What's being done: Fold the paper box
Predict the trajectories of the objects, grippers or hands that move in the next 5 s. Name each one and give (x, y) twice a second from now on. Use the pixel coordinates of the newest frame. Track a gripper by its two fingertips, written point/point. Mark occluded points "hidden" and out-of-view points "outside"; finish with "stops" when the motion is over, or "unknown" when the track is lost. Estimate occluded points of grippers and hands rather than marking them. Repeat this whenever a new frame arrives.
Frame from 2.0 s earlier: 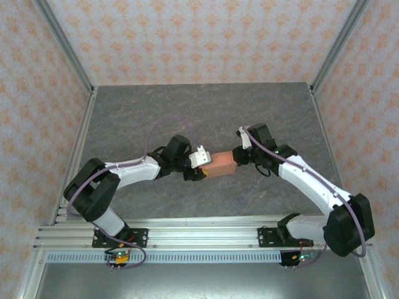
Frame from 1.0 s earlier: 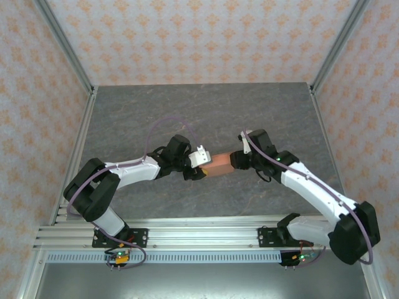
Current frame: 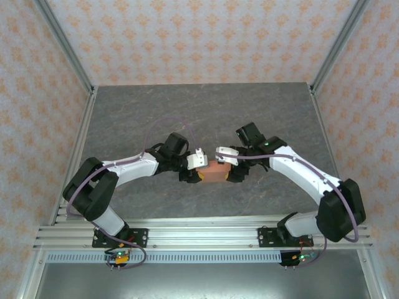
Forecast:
pink paper box: (214, 171) (213, 169) (213, 167) (213, 165) (213, 164) (213, 163) (214, 161) (214, 160) (216, 158) (218, 155) (218, 154)
robot's left gripper: (202, 167)/(203, 177) (201, 165)/(203, 176) (187, 150)/(195, 166) (190, 150)/(197, 158) (198, 150)/(198, 150) (199, 149)/(199, 149) (201, 147)/(201, 147) (201, 147)/(201, 147) (202, 146)/(203, 146) (194, 152)/(204, 156) (188, 132)/(206, 133)
robot's right gripper: (227, 176)/(228, 159) (226, 172)/(227, 163) (226, 169)/(228, 161) (226, 168)/(228, 160) (226, 167)/(228, 160) (226, 166)/(228, 160) (227, 165)/(229, 159) (227, 165)/(229, 158) (228, 163)/(230, 157) (229, 159)/(232, 153) (228, 159)/(231, 152)

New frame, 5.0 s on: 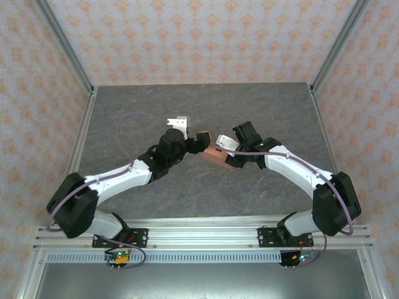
robot's left gripper: (188, 132)/(207, 133) (190, 142)/(203, 140) (187, 144)/(200, 141) (181, 144)/(201, 140) (185, 142)/(204, 153) (195, 146)/(204, 164) (207, 142)/(213, 158) (208, 148)/(212, 159) stops
robot's right gripper: (228, 159)/(231, 152) (228, 159)/(231, 152) (226, 163)/(232, 150) (229, 154)/(238, 142) (228, 154)/(236, 143) (223, 152)/(224, 140) (224, 153)/(224, 146) (223, 153)/(223, 147) (222, 152)/(222, 145) (233, 144)/(240, 132) (237, 151)/(243, 143)

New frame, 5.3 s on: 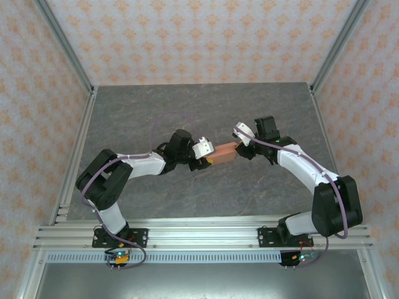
robot's right gripper: (237, 148)/(240, 145) (237, 145)/(238, 145) (238, 144)/(238, 143) (236, 143)/(237, 143) (236, 143)/(236, 142) stops

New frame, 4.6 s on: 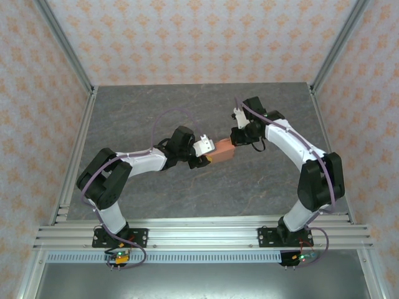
pink paper box: (219, 152) (219, 153) (220, 154) (220, 157) (220, 160) (218, 160) (217, 158) (216, 156) stops
robot's left gripper: (208, 151)/(211, 159) (208, 151)/(211, 160) (210, 152)/(212, 161) (209, 154)/(211, 163) (210, 155)/(211, 164) (210, 155)/(211, 165) (203, 149)/(206, 161) (189, 141)/(197, 153) (189, 123)/(201, 126) (197, 139)/(209, 143) (197, 138)/(208, 143)
robot's right gripper: (232, 142)/(234, 141) (233, 146)/(235, 145) (230, 150)/(238, 147) (232, 151)/(241, 142) (229, 166)/(232, 145) (228, 163)/(228, 149) (228, 159)/(228, 148) (228, 157)/(228, 147) (227, 157)/(228, 147) (227, 156)/(227, 146) (228, 162)/(229, 146)

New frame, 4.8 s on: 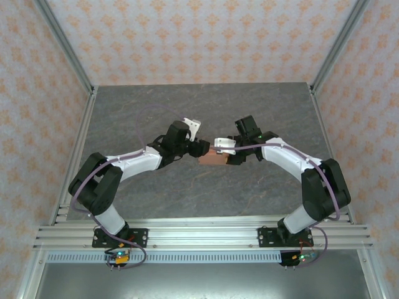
pink paper box: (216, 155) (217, 155) (217, 154) (217, 154) (216, 154) (215, 155) (215, 155) (215, 154) (215, 157) (213, 164) (213, 164)
robot's left gripper: (197, 140)/(208, 144) (197, 138)/(208, 142) (197, 138)/(209, 142) (197, 138)/(209, 142) (197, 139)/(209, 144) (191, 144)/(203, 149) (190, 142)/(203, 148) (190, 142)/(203, 149) (190, 157)/(200, 168) (160, 142)/(182, 154) (129, 143)/(152, 149)
robot's right gripper: (227, 159)/(227, 146) (233, 156)/(235, 138) (231, 160)/(231, 150) (231, 163)/(230, 151) (226, 159)/(226, 145) (223, 162)/(223, 149) (217, 161)/(216, 147) (218, 166)/(217, 154) (229, 132)/(243, 113) (249, 126)/(273, 119) (266, 148)/(289, 151)

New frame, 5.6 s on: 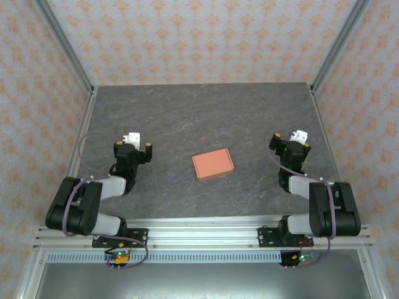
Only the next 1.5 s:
robot's right gripper: (279, 135)/(300, 142) (268, 139)/(289, 144) stops

